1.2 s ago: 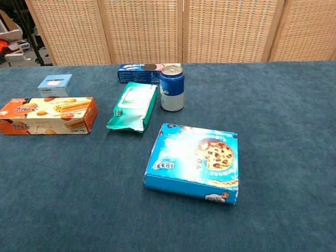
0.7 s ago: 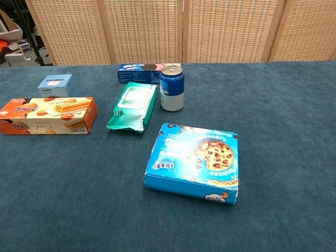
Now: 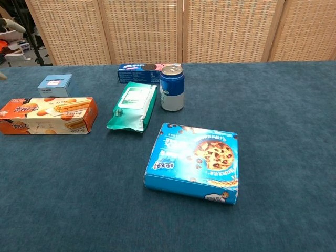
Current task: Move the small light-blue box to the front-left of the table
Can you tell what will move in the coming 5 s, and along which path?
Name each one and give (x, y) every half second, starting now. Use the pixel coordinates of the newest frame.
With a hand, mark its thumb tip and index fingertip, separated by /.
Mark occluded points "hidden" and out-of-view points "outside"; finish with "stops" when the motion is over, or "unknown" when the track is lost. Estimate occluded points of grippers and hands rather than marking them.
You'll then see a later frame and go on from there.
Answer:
small light-blue box: (58, 90) (58, 90) (58, 91) (59, 80) (29, 75) (12, 120) (4, 163) (5, 174) (5, 173) (2, 171) (3, 174)
robot hand: (6, 78)/(24, 31) (36, 89)/(52, 53) (51, 97)/(65, 69) (54, 86)/(63, 62) (11, 78)/(35, 49) outside outside outside (0, 176)/(8, 138) outside (0, 185)/(3, 147)

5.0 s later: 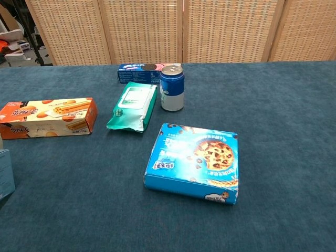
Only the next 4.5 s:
small light-blue box: (3, 174) (7, 166) (12, 154) (12, 154) (11, 154) (9, 156) (4, 189) (2, 195) (4, 188) (4, 188)
robot hand: (0, 186)/(2, 149) (0, 171)/(29, 120) (0, 162)/(23, 112) (0, 165)/(21, 119) (0, 166)/(22, 122) (0, 169)/(20, 126) (0, 203)/(16, 163) (0, 197)/(19, 152) (0, 172)/(26, 120) outside

